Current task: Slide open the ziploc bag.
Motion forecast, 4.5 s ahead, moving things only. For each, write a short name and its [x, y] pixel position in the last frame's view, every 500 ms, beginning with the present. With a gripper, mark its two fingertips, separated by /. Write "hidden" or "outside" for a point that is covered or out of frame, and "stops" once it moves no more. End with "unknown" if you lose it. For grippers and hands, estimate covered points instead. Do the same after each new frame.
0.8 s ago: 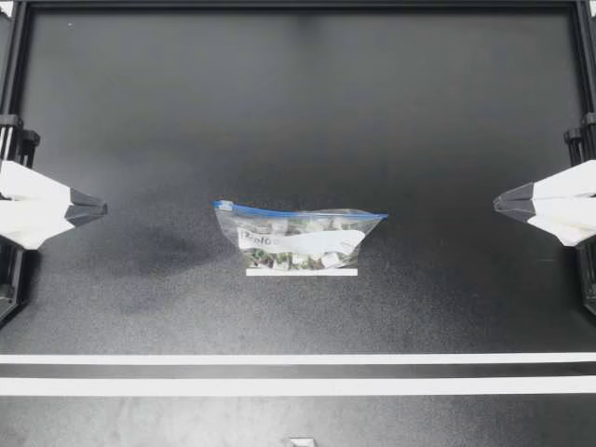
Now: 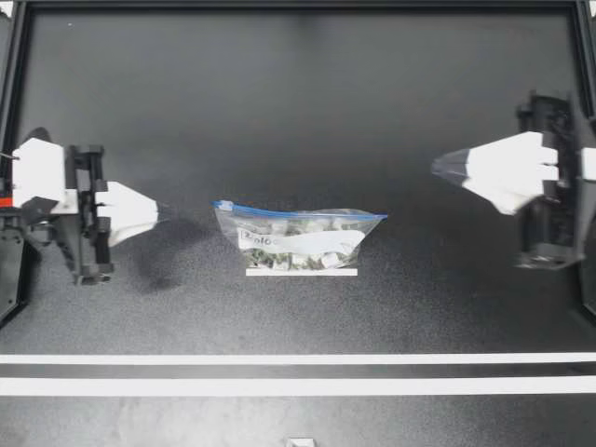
left gripper: [173, 210]/[173, 215] [197, 194]/[202, 228] [219, 193]/[227, 225] [228, 210]/[230, 218] [229, 214]/[230, 219] stops
right gripper: [432, 164]/[432, 170] [341, 149]/[341, 156] [254, 149]/[253, 171] [219, 181]/[215, 204] [222, 195]/[219, 222] [236, 204]/[234, 226] [256, 211]/[255, 221] [294, 215]/[294, 221] [345, 214]/[345, 221] [370, 212]/[369, 221]

